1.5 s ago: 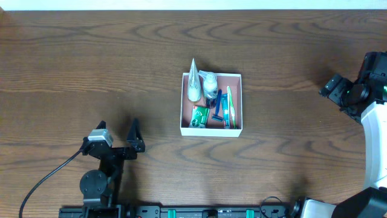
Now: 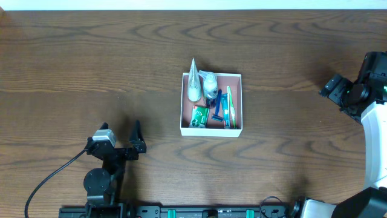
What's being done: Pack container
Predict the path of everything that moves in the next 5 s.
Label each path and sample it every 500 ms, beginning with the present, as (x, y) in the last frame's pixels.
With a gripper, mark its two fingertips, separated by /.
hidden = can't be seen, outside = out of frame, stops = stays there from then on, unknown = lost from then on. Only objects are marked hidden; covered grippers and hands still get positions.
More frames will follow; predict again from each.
right gripper: (320, 93)/(334, 76) (311, 94)/(323, 75) (301, 94)/(313, 73) (316, 86)/(327, 89) (306, 99)/(332, 103) (293, 112)/(329, 114) (286, 118)/(321, 119) stops

